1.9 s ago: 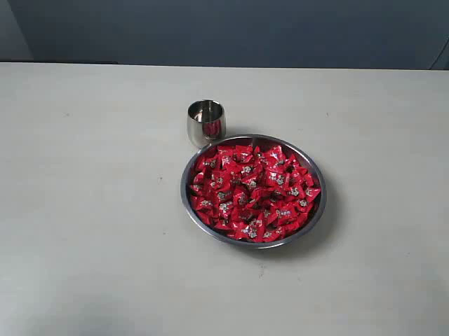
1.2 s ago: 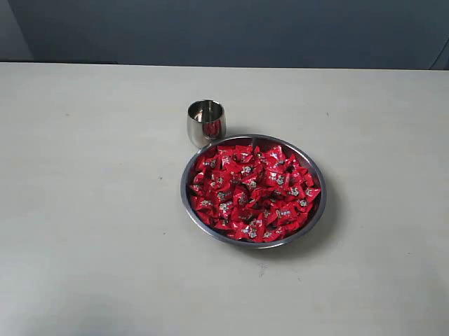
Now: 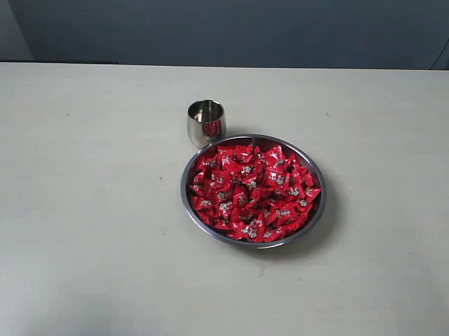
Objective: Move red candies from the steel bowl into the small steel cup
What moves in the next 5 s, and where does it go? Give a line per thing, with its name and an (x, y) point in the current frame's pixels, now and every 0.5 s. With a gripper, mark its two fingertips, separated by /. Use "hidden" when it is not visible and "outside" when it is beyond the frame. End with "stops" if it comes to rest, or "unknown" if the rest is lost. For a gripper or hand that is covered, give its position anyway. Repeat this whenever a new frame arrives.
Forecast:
robot's right gripper: outside outside outside outside (424, 49)/(424, 49) (289, 139)/(289, 139) (269, 179)/(269, 179) (264, 203)/(278, 188) (270, 181)/(284, 166) (267, 198)/(281, 183) (267, 201)/(279, 187)

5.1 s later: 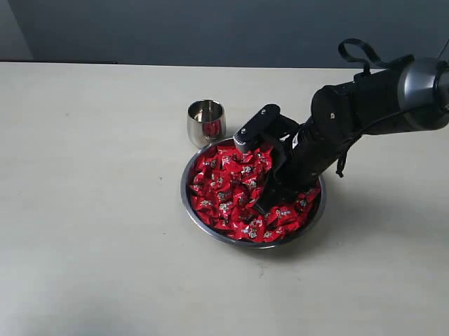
red wrapped candy: hidden hidden (263, 126) (210, 63) (200, 83) (200, 102) hidden hidden hidden hidden hidden
robot's right gripper: (267, 201)/(280, 187) (273, 194)/(274, 193) (259, 117)/(260, 116) (207, 60)/(208, 60) (200, 83)/(201, 82) (198, 96)/(206, 92) (199, 98)/(207, 94) (205, 74)/(205, 74) (261, 122)/(261, 122) (270, 139)/(270, 139) (267, 161)/(267, 161)

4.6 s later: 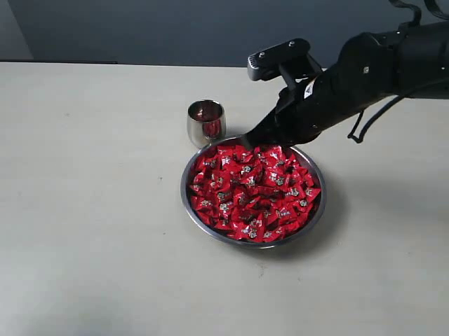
red wrapped candy: (246, 170) (246, 170) (246, 170) (246, 170) hidden hidden hidden (250, 169) (253, 157) (254, 137) (239, 94)
robot's right gripper: (267, 140)/(267, 140) (264, 161)/(264, 161) (250, 152)/(250, 152) (237, 166)/(251, 155) (240, 163)/(252, 151) (236, 180)/(248, 168) (241, 182)/(252, 168) (243, 175)/(254, 161) (252, 156)/(252, 156) (258, 135)/(258, 135) (246, 95)/(246, 95)

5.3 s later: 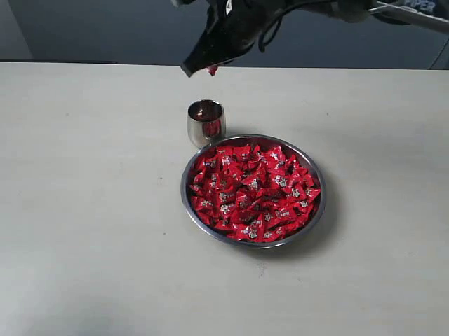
red wrapped candy: (213, 68) (201, 87) hidden hidden hidden hidden hidden hidden hidden hidden hidden
robot's right gripper: (213, 57)/(213, 56) (203, 80)/(203, 80) (197, 91)/(212, 80) (213, 88)/(213, 88) (233, 86)/(233, 86) (271, 151)/(271, 151) (287, 166)/(287, 166) (289, 179)/(289, 179) (282, 165)/(283, 165) (285, 176)/(304, 171) (276, 183)/(294, 179)

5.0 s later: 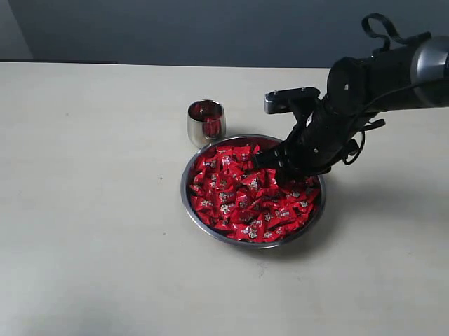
red wrapped candy: (276, 179) (276, 179) (276, 179) (276, 179) (273, 179) (269, 179) (267, 169) (267, 153) (267, 137) (242, 106) (210, 95)
robot's right gripper: (276, 183)/(294, 179) (275, 181)/(294, 177) (278, 180)/(296, 176) (276, 180)/(294, 176) (272, 185)/(291, 182) (265, 185)/(283, 183) (263, 184)/(273, 183) (258, 170)/(258, 170) (276, 148)/(276, 148) (255, 98)/(255, 98) (212, 83)/(212, 83)

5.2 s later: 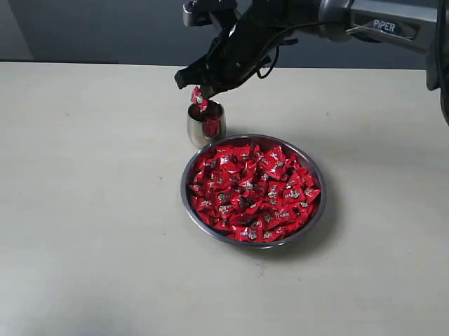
red wrapped candy: (199, 98) (202, 104) (202, 113) stops
robot's right gripper: (204, 94)/(204, 94) (206, 100)/(206, 100) (200, 106)/(216, 100) (216, 86)/(216, 86) (281, 118)/(281, 118) (288, 162)/(288, 162) (286, 170)/(295, 169) (265, 160)/(283, 162) (267, 152)/(286, 157) (281, 162)/(292, 165) (267, 151)/(276, 155)

